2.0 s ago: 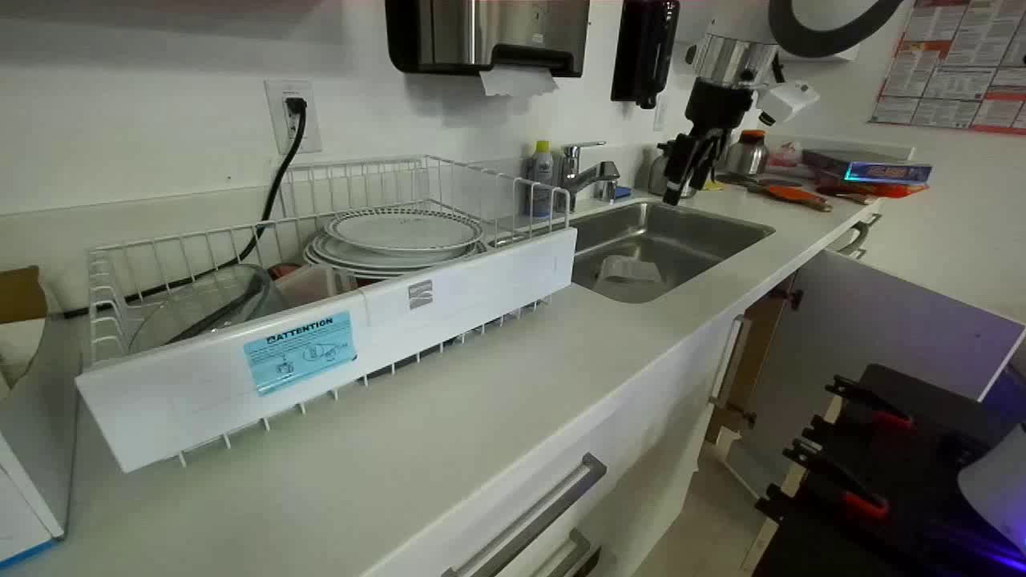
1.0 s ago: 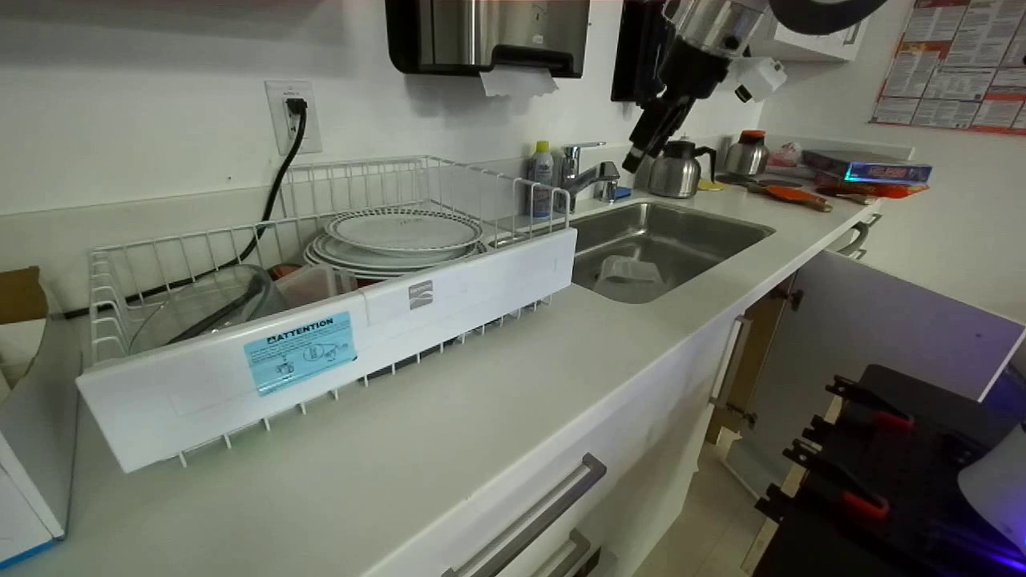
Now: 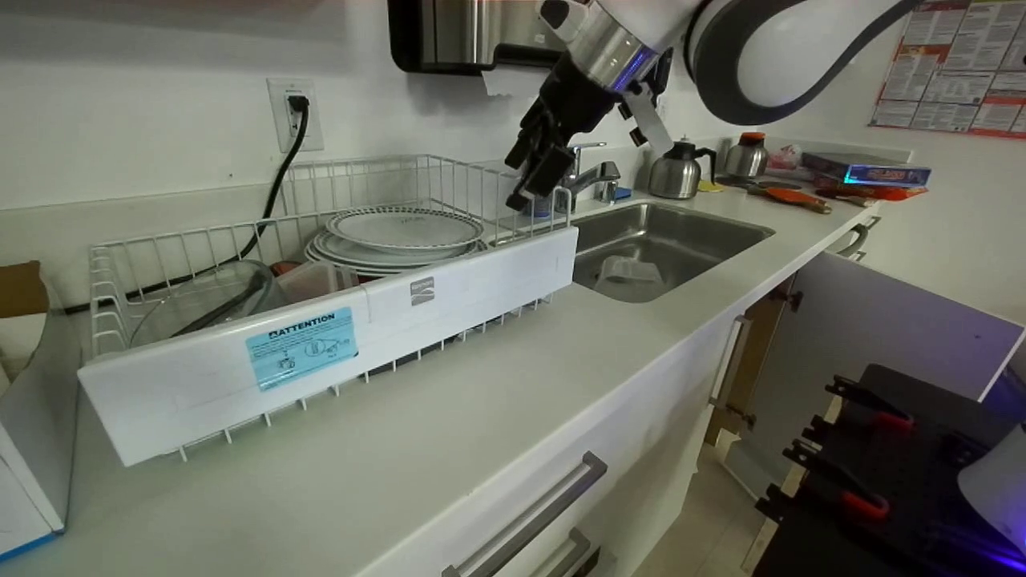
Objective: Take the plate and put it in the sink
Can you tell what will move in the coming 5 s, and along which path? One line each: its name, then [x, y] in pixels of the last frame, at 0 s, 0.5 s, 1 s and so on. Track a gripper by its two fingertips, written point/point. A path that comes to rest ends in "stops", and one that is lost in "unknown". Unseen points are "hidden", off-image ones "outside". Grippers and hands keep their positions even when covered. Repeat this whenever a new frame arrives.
gripper: [510, 164]/[513, 204] [502, 166]/[505, 206] [468, 180]/[479, 230] [429, 198]/[442, 252] [431, 201]/[441, 254] [438, 212]/[447, 262] [426, 203]/[437, 255] [416, 187]/[427, 240] [417, 193]/[429, 245] [418, 201]/[430, 252] [418, 208]/[430, 257]

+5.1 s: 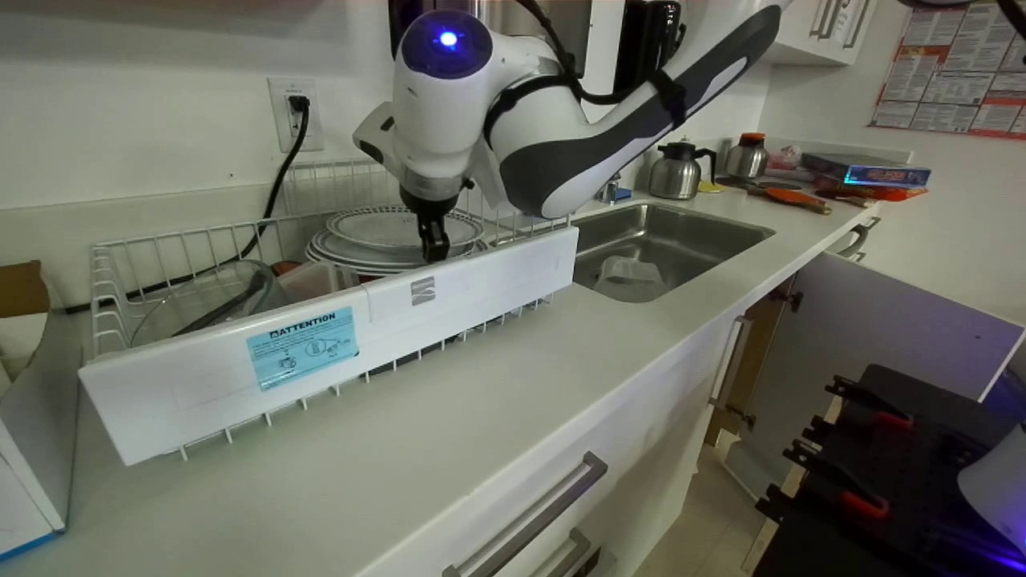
white plate with patterned rim: [404, 231] [398, 226] [390, 221] [375, 202] [404, 171] [436, 140] [482, 119] [565, 125] [638, 124] [706, 119] [723, 120]
gripper: [417, 212]/[429, 255] [417, 229]/[421, 243] [412, 220]/[413, 225] [398, 193]/[400, 199] [388, 153]/[390, 159] [424, 116]/[426, 123] [501, 115]/[502, 122] [575, 125]/[576, 131] [651, 112]/[651, 119] [708, 112]/[708, 118] [730, 114]/[729, 120]

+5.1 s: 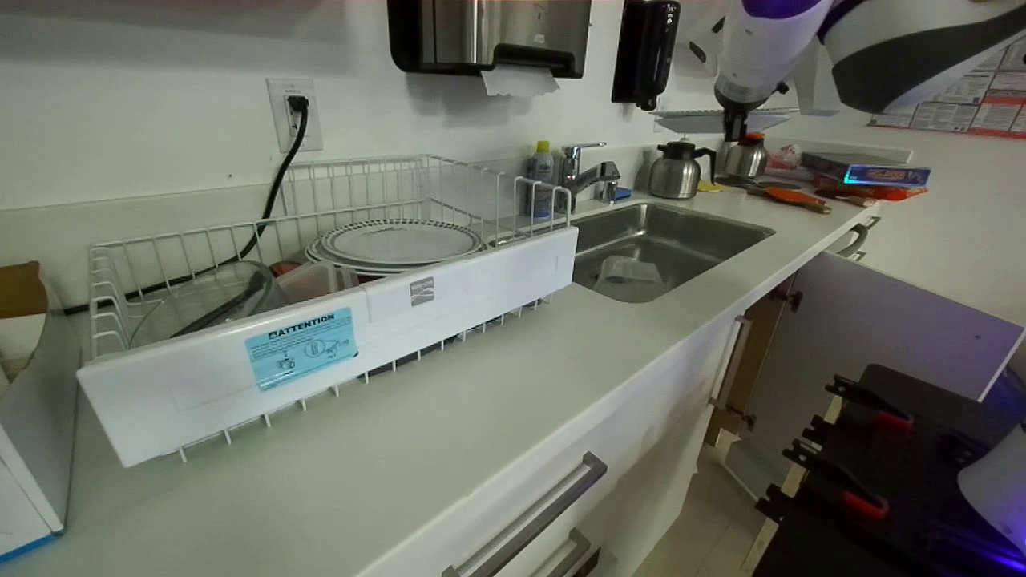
white plate with patterned rim: [725, 120] [724, 142] [728, 166] [726, 177] [720, 202] [713, 204] [703, 215] [695, 223] [686, 233] [673, 251] [666, 244]
gripper: [729, 115]/[728, 121] [733, 138]/[732, 143] [735, 167]/[735, 171] [733, 175]/[732, 179] [732, 201]/[731, 205] [720, 204]/[720, 208] [709, 212]/[710, 216] [702, 218]/[702, 221] [699, 227]/[699, 231] [685, 249]/[686, 252] [679, 239]/[680, 242]

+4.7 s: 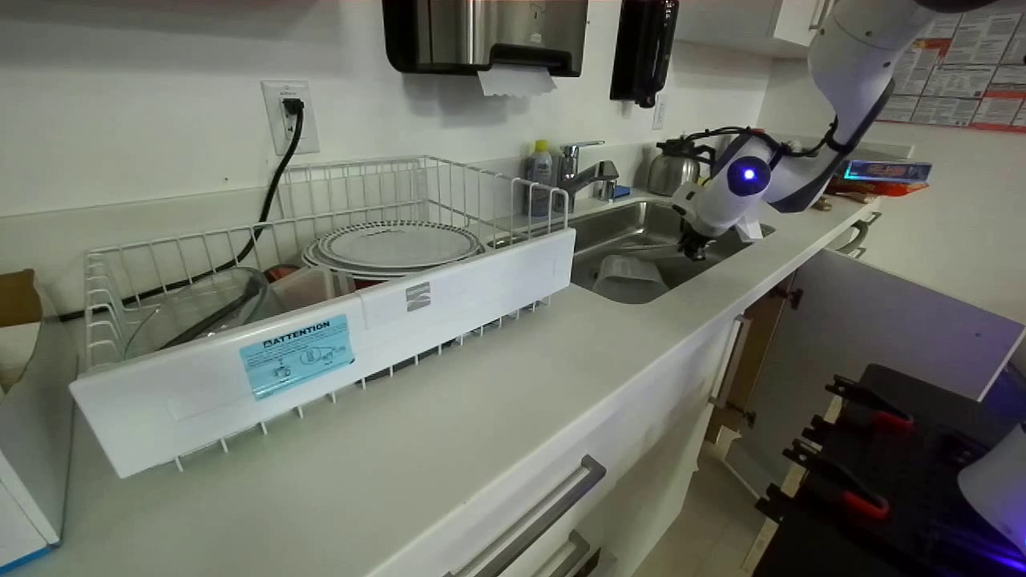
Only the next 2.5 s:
gripper: [681, 247]/[682, 250] [678, 240]/[679, 243] [677, 247]/[677, 250] [675, 231]/[677, 245] [685, 208]/[690, 236] [700, 204]/[706, 232]

